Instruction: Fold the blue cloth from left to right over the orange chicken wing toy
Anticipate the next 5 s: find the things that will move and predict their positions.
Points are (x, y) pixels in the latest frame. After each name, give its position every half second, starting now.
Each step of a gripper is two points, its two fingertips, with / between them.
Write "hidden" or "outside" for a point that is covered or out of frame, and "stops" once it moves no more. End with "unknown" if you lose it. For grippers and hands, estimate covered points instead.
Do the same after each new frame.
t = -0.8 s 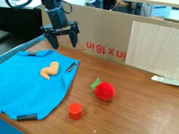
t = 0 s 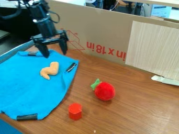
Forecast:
blue cloth: (31, 83) (31, 83) (31, 83) (31, 83) (31, 83) (31, 83) (31, 83) (31, 83) (31, 84) (34, 84) (39, 83)
black robot gripper: (47, 58)/(65, 55) (26, 62)/(43, 58) (6, 68)/(23, 64) (2, 73)/(13, 69) (0, 76)/(7, 72) outside outside outside outside (5, 79)/(8, 78) (28, 76)/(30, 75)

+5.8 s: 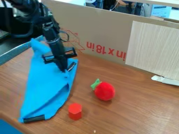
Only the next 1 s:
blue cloth: (47, 83) (53, 81) (60, 79)
black robot gripper: (64, 72)/(66, 71) (72, 73)/(77, 70) (80, 73)/(88, 68)

